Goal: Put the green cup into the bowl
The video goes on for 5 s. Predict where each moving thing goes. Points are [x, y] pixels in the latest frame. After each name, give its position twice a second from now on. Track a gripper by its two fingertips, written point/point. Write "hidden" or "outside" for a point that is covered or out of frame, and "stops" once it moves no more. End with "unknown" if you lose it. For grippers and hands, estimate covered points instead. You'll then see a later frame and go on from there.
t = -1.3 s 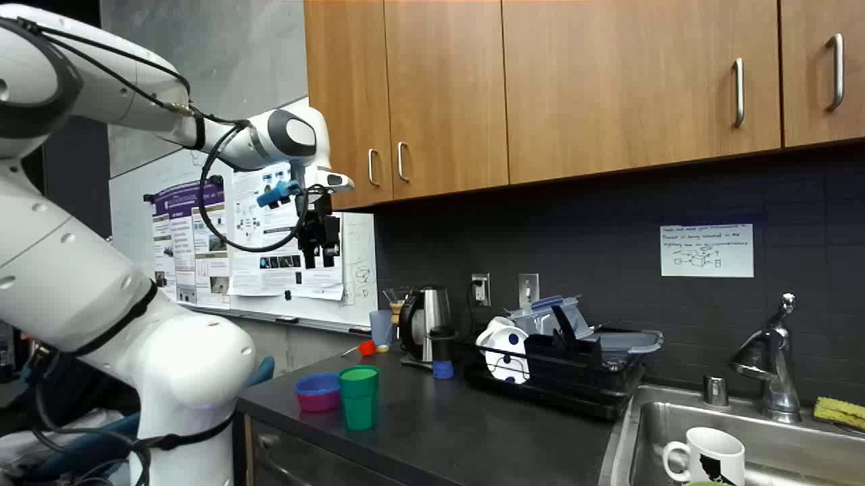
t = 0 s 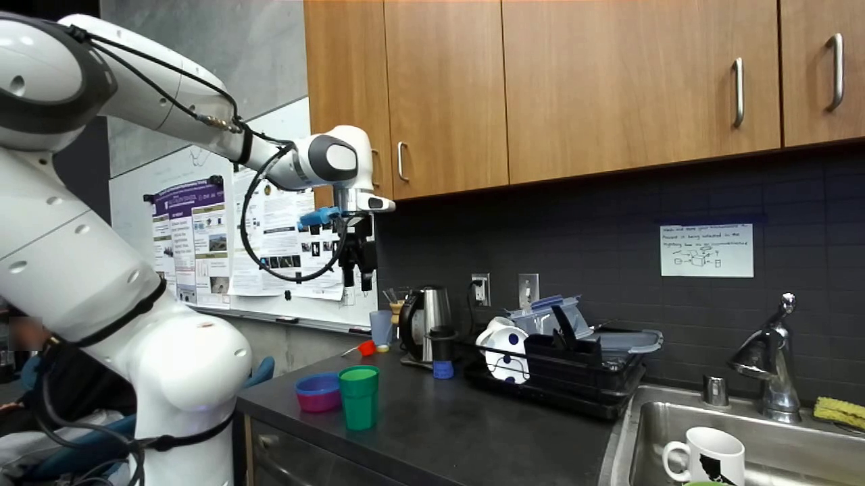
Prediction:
green cup: [358, 398] [358, 398] [358, 398] [358, 398] [358, 398] [358, 398] [352, 394] [336, 376] [320, 342] [324, 344] [324, 361]
gripper: [366, 292]/[350, 288] [370, 324]/[355, 318] [363, 356]/[349, 347] [366, 374]/[353, 362] [373, 383]/[359, 370] [373, 398]/[362, 386] [364, 397]/[361, 394] [341, 373]/[339, 372] [327, 336]/[325, 336] [331, 337]/[329, 337] [332, 354]/[330, 354]

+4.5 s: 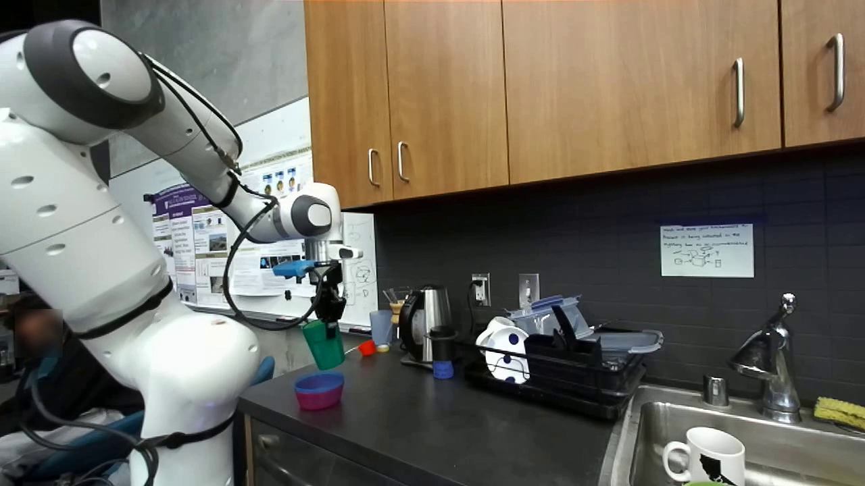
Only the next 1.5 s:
green cup: [324, 344] [324, 362] [324, 368] [323, 373]
gripper: [331, 339]/[329, 338] [332, 355]/[330, 354] [326, 364]/[324, 363] [335, 347]/[324, 342]

